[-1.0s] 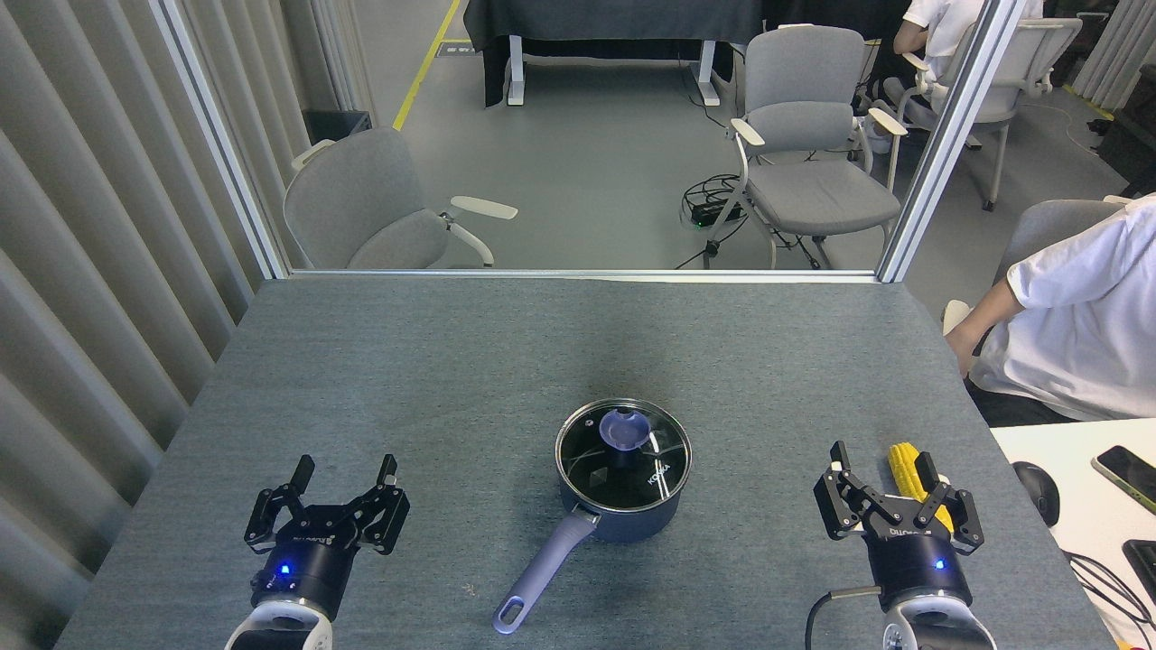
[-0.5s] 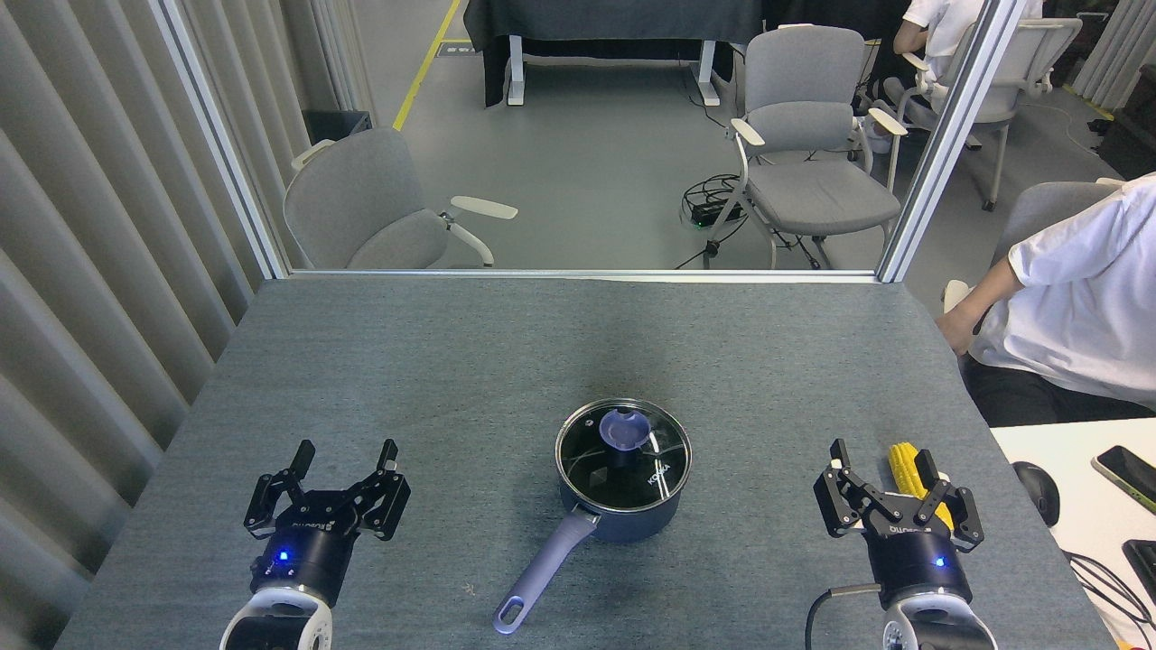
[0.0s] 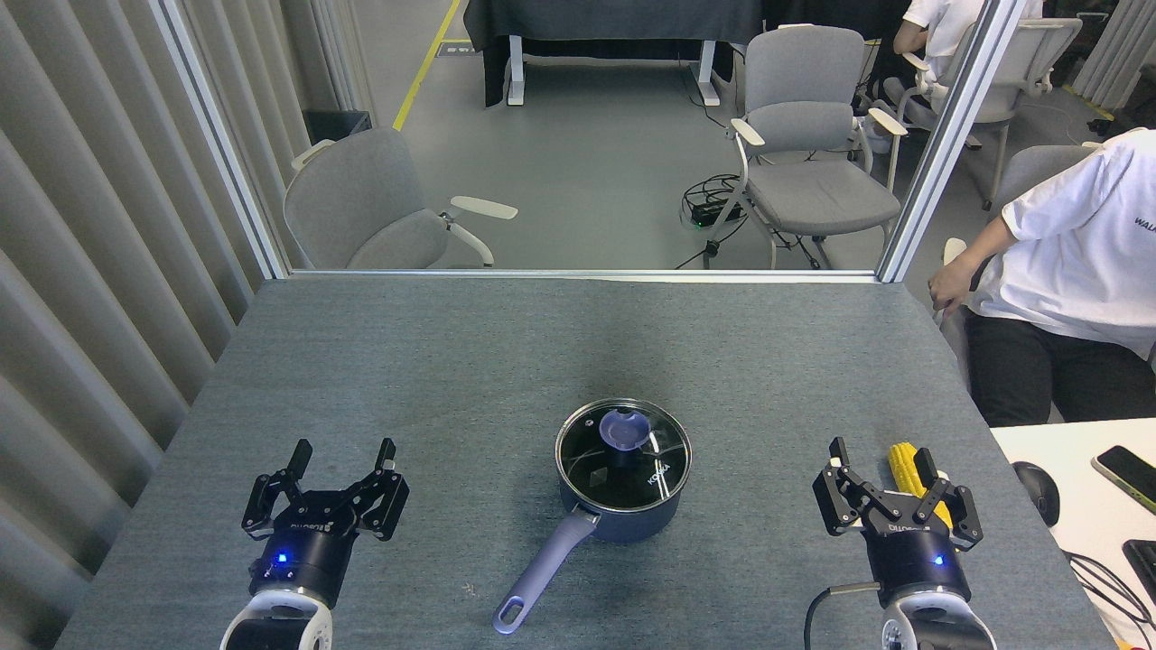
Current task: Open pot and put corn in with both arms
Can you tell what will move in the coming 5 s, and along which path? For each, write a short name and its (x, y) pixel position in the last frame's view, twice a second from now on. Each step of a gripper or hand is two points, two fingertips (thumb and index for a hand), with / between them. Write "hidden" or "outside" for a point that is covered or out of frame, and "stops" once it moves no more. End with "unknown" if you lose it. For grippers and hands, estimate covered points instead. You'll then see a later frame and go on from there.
glass pot lid with purple knob: (623, 451) (623, 451) (623, 451) (623, 451) (623, 451) (628, 448) (489, 381) (282, 491) (214, 520) stops
hand on the left: (946, 303)/(934, 309) (942, 274)/(928, 277) (940, 267)/(925, 268) (941, 272)/(927, 274) (943, 282)/(928, 287) (950, 305)/(936, 310) (943, 321)/(932, 326) (934, 324)/(923, 328) (939, 332)/(930, 337) (939, 329)/(928, 334) (934, 320)/(916, 304)
robot's left gripper: (297, 436)/(374, 433) (441, 342)/(512, 363) (604, 362)/(663, 395) (607, 396)/(664, 431) (602, 400)/(651, 427) (623, 398)/(652, 415) (473, 333)/(502, 347) (233, 459)/(266, 463) (167, 487)/(229, 488) (166, 444)/(244, 450) (268, 400)/(347, 406)
robot's right gripper: (916, 454)/(838, 447) (915, 454)/(837, 447) (915, 454)/(837, 447) (916, 455)/(837, 448) (916, 454)/(838, 447) (916, 454)/(838, 447) (920, 454)/(842, 447) (925, 454)/(846, 448) (979, 449)/(895, 449) (1024, 441)/(943, 440) (979, 447)/(908, 450)

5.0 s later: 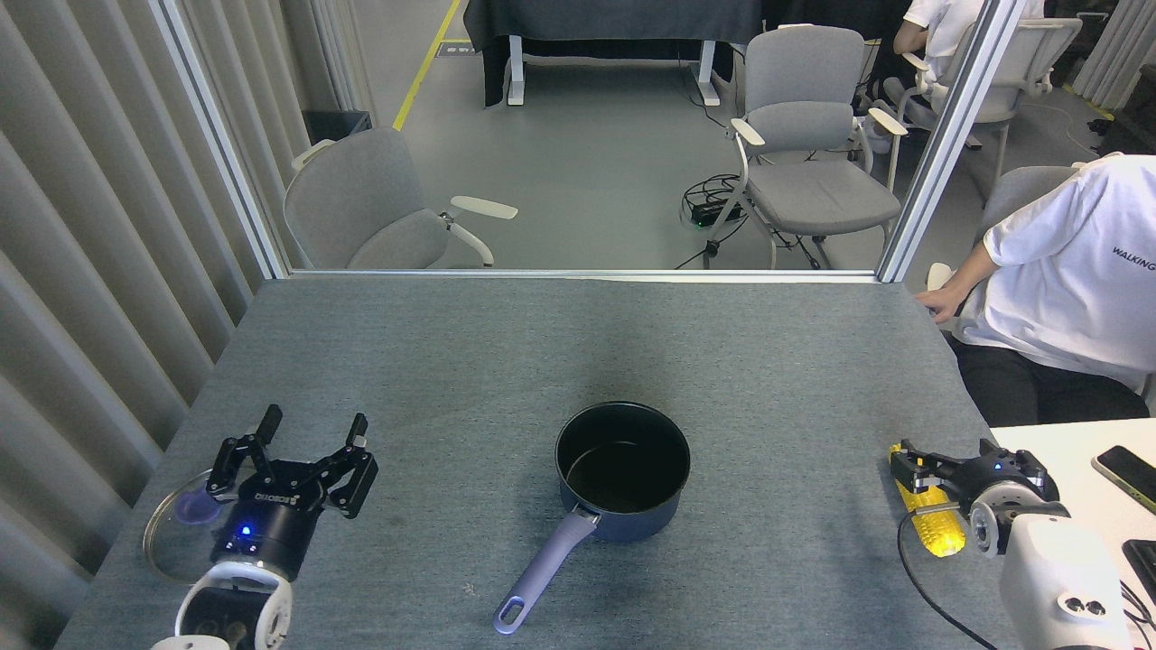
yellow corn cob: (925, 498) (925, 498) (925, 498) (924, 497) (901, 476) (816, 404) (691, 394) (642, 427) (636, 436) (630, 462) (623, 468)
hand on the left: (934, 320)/(916, 303) (945, 286)/(913, 274) (946, 269)/(924, 265) (948, 268)/(929, 266) (955, 273)/(939, 277) (962, 284)/(948, 289) (958, 297)/(944, 304) (953, 303)/(938, 316) stops
robot's left gripper: (274, 401)/(352, 407) (345, 422)/(418, 428) (313, 432)/(387, 434) (312, 434)/(386, 434) (298, 431)/(372, 431) (299, 439)/(373, 438) (298, 443)/(373, 441) (287, 447)/(362, 444) (281, 448)/(356, 444) stops
robot's right gripper: (977, 448)/(906, 452) (974, 484)/(905, 492) (955, 494)/(890, 503) (934, 505)/(901, 510) (921, 493)/(914, 493) (842, 401)/(839, 401) (683, 402)/(682, 403) (642, 442)/(640, 443) (644, 445)/(631, 449) (673, 448)/(609, 468) (671, 442)/(607, 460)

